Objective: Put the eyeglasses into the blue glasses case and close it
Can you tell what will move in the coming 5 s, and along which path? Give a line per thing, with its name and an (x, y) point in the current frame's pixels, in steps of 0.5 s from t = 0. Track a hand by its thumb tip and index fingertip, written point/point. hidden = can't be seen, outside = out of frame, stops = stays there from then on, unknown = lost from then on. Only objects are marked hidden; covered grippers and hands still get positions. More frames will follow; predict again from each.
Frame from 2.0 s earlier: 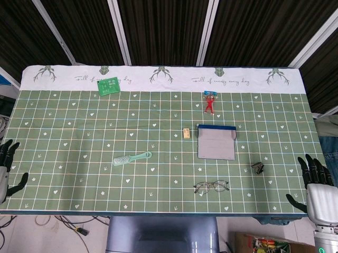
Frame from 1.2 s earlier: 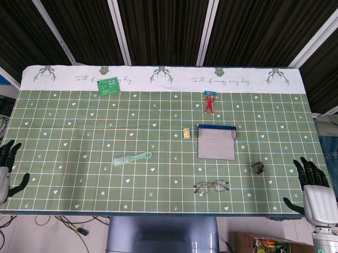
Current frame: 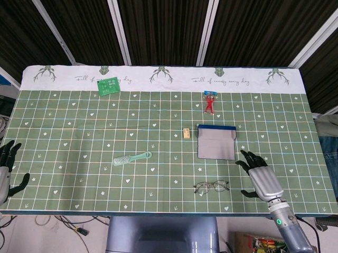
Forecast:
thin-framed eyeglasses: (211, 187) (211, 187) (211, 187) (211, 187) (211, 187) (211, 187) (212, 187) (211, 187) (210, 186) (209, 185) (211, 168)
right robot hand: (242, 191)/(236, 163) (224, 186)/(219, 167) (215, 187)/(211, 172) (212, 188)/(209, 175) (211, 186)/(209, 177) (210, 186)/(209, 179) (210, 184)/(210, 180) (210, 184)/(210, 181) (209, 183)/(209, 181) (208, 182)/(208, 180) (211, 166)/(211, 164)

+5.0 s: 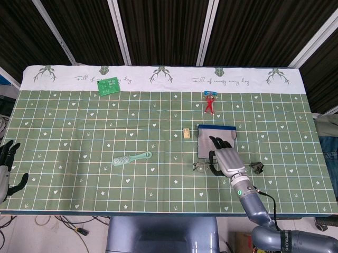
thin-framed eyeglasses: (211, 167) (220, 145) (222, 138) (220, 137) (217, 136) (216, 135) (215, 135) (215, 134) (216, 137) stops
right robot hand: (211, 165)/(211, 163) (220, 144)/(220, 142) (222, 137)/(223, 134) (219, 137)/(220, 134) (217, 136)/(217, 133) (216, 135)/(216, 132) (215, 134)/(215, 131) (214, 133)/(215, 131) (215, 135)/(216, 132) (217, 135)/(215, 128) (220, 151)/(217, 124)

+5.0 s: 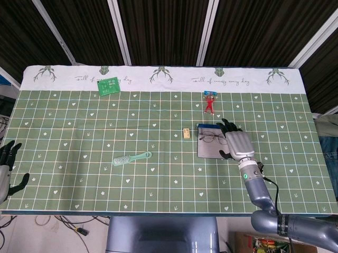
right robot hand: (220, 151)/(217, 124) (224, 158)/(219, 134) (223, 157)/(217, 137) (223, 157)/(217, 138) (223, 155)/(217, 137) (223, 154)/(218, 135) (222, 152)/(217, 134) (221, 149)/(216, 131) (223, 146)/(217, 129) (219, 154)/(215, 130) (216, 165)/(212, 136)

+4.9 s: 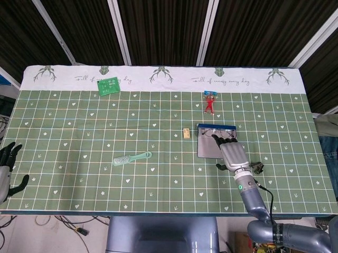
blue glasses case with grey lining: (217, 141) (217, 141) (217, 141) (217, 141) (217, 141) (217, 140) (217, 137) (217, 133) stops
right robot hand: (217, 165)/(212, 135) (216, 164)/(212, 137) (214, 161)/(211, 139) (214, 159)/(212, 140) (215, 159)/(213, 140) (215, 158)/(213, 141) (215, 154)/(212, 140) (217, 145)/(214, 134) (216, 141)/(215, 134) stops

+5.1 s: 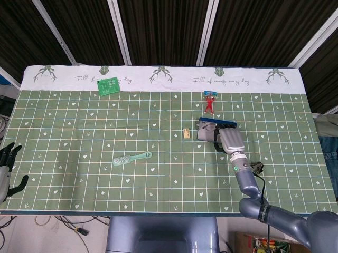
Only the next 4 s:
thin-framed eyeglasses: (218, 128) (215, 135) (214, 138) (212, 138) hidden hidden hidden hidden hidden
blue glasses case with grey lining: (217, 131) (214, 137) (213, 138) (211, 136) (211, 135) stops
right robot hand: (215, 143)/(215, 141) (214, 148)/(214, 146) (213, 147)/(214, 145) (212, 143)/(212, 140) (212, 138)/(212, 134) (213, 135)/(212, 131) (214, 135)/(211, 124) (215, 136)/(211, 111) (222, 142)/(220, 109)

